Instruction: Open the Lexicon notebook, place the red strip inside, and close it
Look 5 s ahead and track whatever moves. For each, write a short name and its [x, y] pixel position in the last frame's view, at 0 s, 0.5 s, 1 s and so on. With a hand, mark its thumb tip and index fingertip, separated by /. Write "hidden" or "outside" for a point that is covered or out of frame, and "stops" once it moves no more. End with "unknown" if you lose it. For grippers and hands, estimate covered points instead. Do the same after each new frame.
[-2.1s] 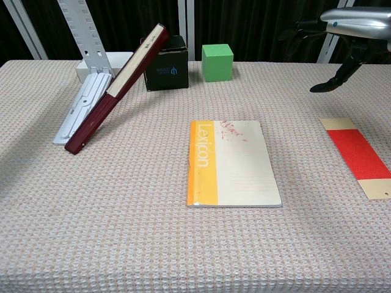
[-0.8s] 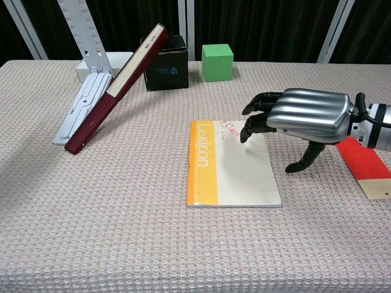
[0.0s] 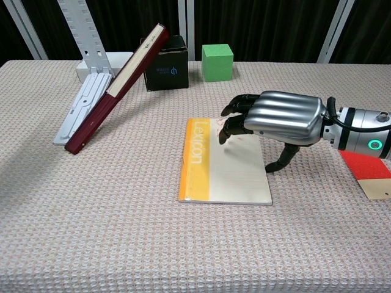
yellow and cream Lexicon notebook: [224, 162] [206, 157] [194, 154] [198, 155] [217, 160] [248, 157] [229, 154] [210, 152] stops
five-fingered robot hand: [266, 169]/[222, 143] [245, 162]/[216, 143] [229, 156]/[212, 144] [228, 156]/[209, 146] [246, 153]/[238, 148] [251, 136]/[239, 134] [193, 131]/[154, 127] [204, 132]/[139, 114] [278, 114]/[219, 74] [369, 149]/[325, 125] [390, 167]/[347, 151]

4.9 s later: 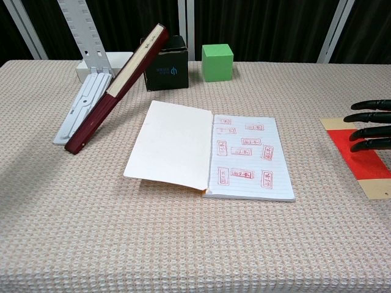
red strip with tan ends: [359, 157] [359, 157] [362, 155] [333, 131] [272, 143] [241, 152] [233, 154] [233, 154] [233, 154] [227, 157] [227, 157]
five-fingered robot hand: [390, 167]/[351, 150] [388, 167]/[332, 152] [388, 165]/[340, 154] [350, 145]/[312, 131] [290, 155]/[250, 137] [261, 162]/[215, 139] [258, 158]/[209, 130] [269, 129]/[229, 113] [266, 133]/[228, 117] [254, 140]/[216, 123] [249, 139]/[211, 123]

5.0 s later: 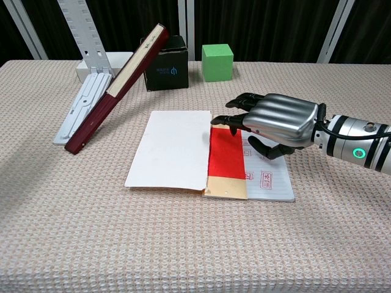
yellow and cream Lexicon notebook: [210, 155] [210, 155] [209, 155] [209, 155] [209, 154] [209, 154] [209, 154] [209, 152] [210, 140] [237, 142] [247, 155]
red strip with tan ends: [227, 157] [227, 157] [226, 157] [224, 155] [224, 155] [224, 155] [224, 155] [224, 154] [222, 151] [230, 150] hidden
five-fingered robot hand: [249, 139]/[211, 123] [258, 178]/[202, 126] [236, 200]/[174, 141] [224, 197]/[162, 138] [226, 189]/[165, 124] [203, 187]/[147, 125] [160, 189]/[112, 142] [159, 184]/[114, 140] [162, 158]/[118, 118] [192, 154]/[142, 112] [246, 164]/[194, 123]

